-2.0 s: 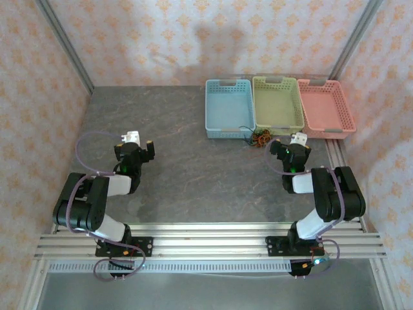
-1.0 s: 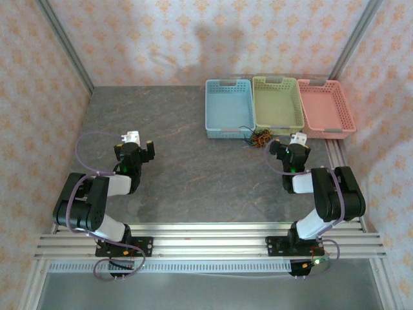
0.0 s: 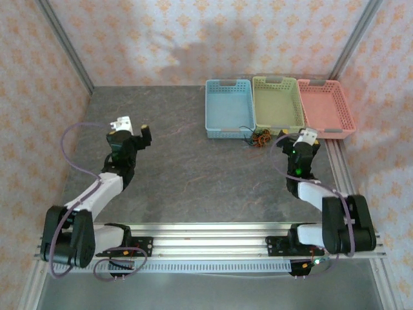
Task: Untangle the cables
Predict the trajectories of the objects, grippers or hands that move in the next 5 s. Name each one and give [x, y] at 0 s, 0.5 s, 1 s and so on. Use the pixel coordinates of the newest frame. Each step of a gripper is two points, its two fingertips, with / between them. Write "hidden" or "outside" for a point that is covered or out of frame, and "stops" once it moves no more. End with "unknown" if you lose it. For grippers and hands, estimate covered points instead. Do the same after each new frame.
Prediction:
blue basket: [229, 108] [229, 108] [229, 108] [229, 108] [229, 108] [217, 107] [202, 105] [188, 103] [179, 103] stops
green basket: [277, 105] [277, 105] [277, 105] [277, 105] [277, 105] [265, 104] [249, 103] [235, 103] [227, 102] stops
pink basket: [325, 109] [325, 109] [325, 109] [325, 109] [326, 109] [314, 110] [298, 110] [284, 109] [275, 104] stops
robot's left gripper: [119, 131]/[143, 127] [121, 136]/[144, 130] [122, 140]/[145, 133] stops
robot's right gripper: [287, 131]/[309, 138] [277, 119]/[295, 127] [263, 132]/[280, 139] [289, 96]/[307, 104] [291, 103]/[309, 109] [293, 106]/[300, 108] [276, 107]/[280, 107] [255, 106]/[258, 106] [247, 103]/[250, 103] [245, 105]/[260, 106] [258, 137]/[271, 140]

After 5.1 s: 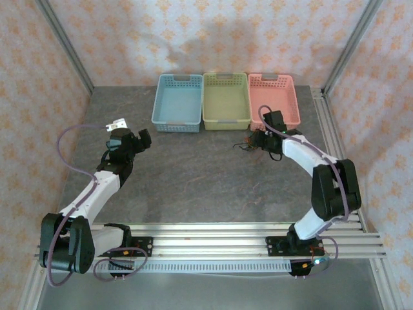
orange cable: [256, 138] [243, 141] [222, 146] [211, 147] [212, 144] [208, 142] [203, 141] [197, 140] [201, 141] [206, 144] [215, 150]
orange cable: [256, 139] [243, 141] [221, 146] [209, 147] [210, 144] [206, 143] [201, 142] [196, 141] [196, 142] [199, 148] [205, 158]
green cable: [253, 141] [240, 142] [219, 143] [207, 143] [208, 137] [205, 136] [202, 136] [198, 136] [197, 137] [198, 142] [201, 153]
black cable: [248, 143] [237, 147] [217, 152] [207, 155] [207, 151] [203, 150] [199, 149] [195, 148] [194, 148] [196, 152] [199, 162]
robot's left gripper: [120, 139]/[142, 132] [119, 139]/[142, 132] [141, 136]/[161, 131] [187, 140]/[201, 143] [198, 142]/[205, 144] [203, 139]/[207, 140] [182, 137]/[182, 137] [192, 137]/[192, 137] [196, 139]/[196, 139] [175, 134]/[175, 134] [183, 133]/[194, 133]
robot's right gripper: [257, 141]/[270, 145] [252, 139]/[262, 142] [229, 142]/[229, 142] [209, 150]/[209, 150] [211, 143]/[211, 143] [211, 142]/[211, 142] [218, 139]/[220, 138] [204, 148]/[213, 142] [212, 144]/[212, 144] [237, 133]/[237, 133] [238, 131]/[238, 131]

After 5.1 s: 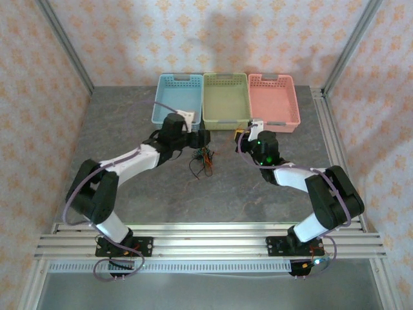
orange cable: [216, 152] [216, 152] [216, 152] [206, 141] [205, 141] [206, 150] [203, 152] [199, 153] [198, 151] [197, 148] [196, 144]
orange cable: [206, 160] [206, 161] [206, 161] [179, 147] [179, 145] [191, 149] [190, 149] [188, 149] [181, 147] [172, 145] [163, 143]
green cable: [202, 155] [201, 156] [198, 158] [172, 143] [172, 141] [185, 142] [184, 141] [182, 141] [174, 140] [165, 139] [155, 138]
black cable: [200, 164] [200, 164] [200, 164] [175, 151] [175, 150] [188, 154] [185, 153] [182, 151] [176, 149] [168, 146] [160, 143]
robot's left gripper: [194, 132]/[208, 134] [196, 144]/[210, 145] [196, 147]/[196, 147] [161, 139]/[161, 139] [160, 137]/[161, 137] [177, 135]/[177, 135] [181, 137]/[181, 137] [177, 134]/[177, 134] [171, 133]/[171, 133] [172, 134]/[173, 134] [148, 134]/[149, 134]
robot's right gripper: [237, 132]/[237, 132] [237, 132]/[237, 132] [239, 132]/[239, 132] [259, 130]/[259, 130] [261, 131]/[264, 132] [236, 134]/[252, 132] [212, 151]/[222, 144] [200, 168]/[207, 156] [197, 174]/[203, 161] [196, 169]/[197, 167] [224, 143]/[224, 143]

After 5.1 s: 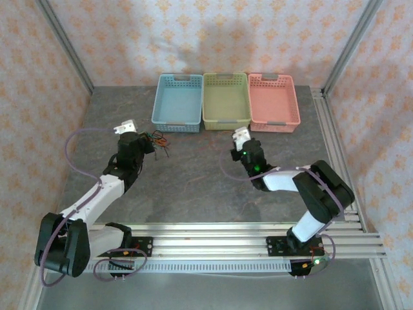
orange cable: [196, 143] [197, 140] [194, 143] [191, 148] [196, 148] [202, 151] [205, 154] [208, 158] [210, 155] [212, 148] [243, 143]
orange cable: [161, 142] [151, 143] [150, 144] [163, 146] [184, 147] [197, 150] [202, 155] [207, 160] [196, 160] [174, 157] [157, 160]
green cable: [153, 138] [143, 139] [142, 141] [154, 141] [176, 140] [190, 140] [196, 142] [199, 144] [188, 145] [167, 146] [151, 155]
black cable: [159, 142] [149, 146] [148, 147] [159, 148] [180, 150] [192, 153] [197, 158] [201, 161] [189, 161] [167, 159] [153, 163]
robot's left gripper: [143, 134]/[143, 134] [132, 138]/[132, 138] [127, 139]/[128, 139] [142, 137]/[143, 137] [176, 134]/[176, 134] [186, 134]/[186, 134] [192, 136]/[192, 136] [196, 139]/[196, 139] [195, 138]/[195, 138] [159, 133]/[159, 133] [141, 144]/[141, 144]
robot's right gripper: [236, 138]/[236, 138] [272, 135]/[272, 135] [278, 135]/[280, 135] [246, 131]/[258, 131] [202, 159]/[210, 148] [200, 161]/[206, 150] [198, 166]/[204, 153] [199, 161]/[206, 150] [204, 154]/[204, 154] [227, 134]/[227, 134] [258, 131]/[258, 131]

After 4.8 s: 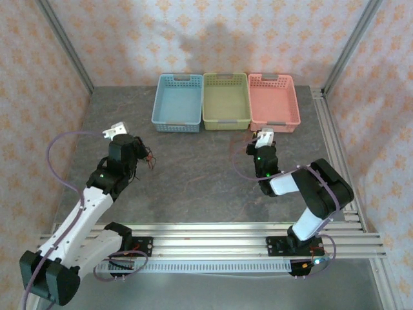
orange cable: [242, 143] [243, 143] [237, 113] [209, 77] [191, 67] [185, 63] [200, 55] [192, 55] [189, 59] [187, 90] [185, 100]
orange cable: [148, 158] [170, 161] stops
green cable: [143, 152] [164, 159] stops
black cable: [145, 161] [165, 165] [170, 164] stops
robot's left gripper: [135, 139]/[136, 139] [157, 144]/[157, 144] stops
robot's right gripper: [258, 132]/[258, 132] [251, 130]/[251, 130] [236, 99]/[236, 99] [210, 44]/[210, 44] [184, 42]/[184, 42] [177, 34]/[177, 34] [193, 5]/[193, 5] outside [190, 4]/[190, 4] [192, 79]/[192, 79] [178, 84]/[189, 82]

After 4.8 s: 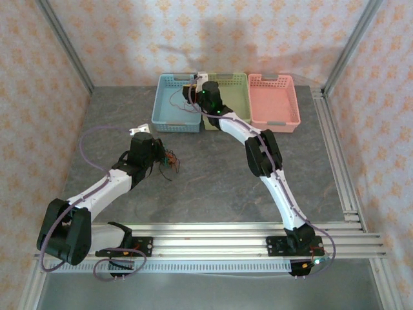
orange cable: [185, 100] [185, 101] [184, 104] [183, 107] stops
orange cable: [172, 160] [172, 160] [174, 159] [175, 159] [175, 159] [184, 159] [194, 162] [198, 164] [212, 148] [226, 140] [240, 137]
green cable: [166, 158] [166, 158] [168, 157] [169, 156] [169, 156] [178, 155] [188, 155] [189, 153] [170, 143] [174, 131] [197, 117]
black cable: [168, 164] [168, 164] [171, 164] [172, 164] [171, 164] [179, 164] [187, 165] [192, 164] [207, 150] [222, 143] [235, 141]
robot's left gripper: [158, 142]/[158, 142] [159, 142]/[159, 142] [161, 141]/[161, 141] [162, 141]/[162, 141] [162, 141]/[162, 141] [169, 141]/[170, 141] [190, 139]/[190, 139] [194, 141]/[194, 141] [174, 134]/[174, 134] [143, 136]/[143, 136] [178, 130]/[179, 130]
robot's right gripper: [184, 87]/[187, 86] [184, 85]/[199, 80] [189, 79]/[190, 79] [177, 109]/[191, 103] [192, 108]/[202, 93] [202, 119]/[213, 109] [205, 153]/[211, 145] [194, 159]/[198, 152] [222, 136]/[222, 136] [255, 127]/[255, 127] [251, 124]/[251, 124]

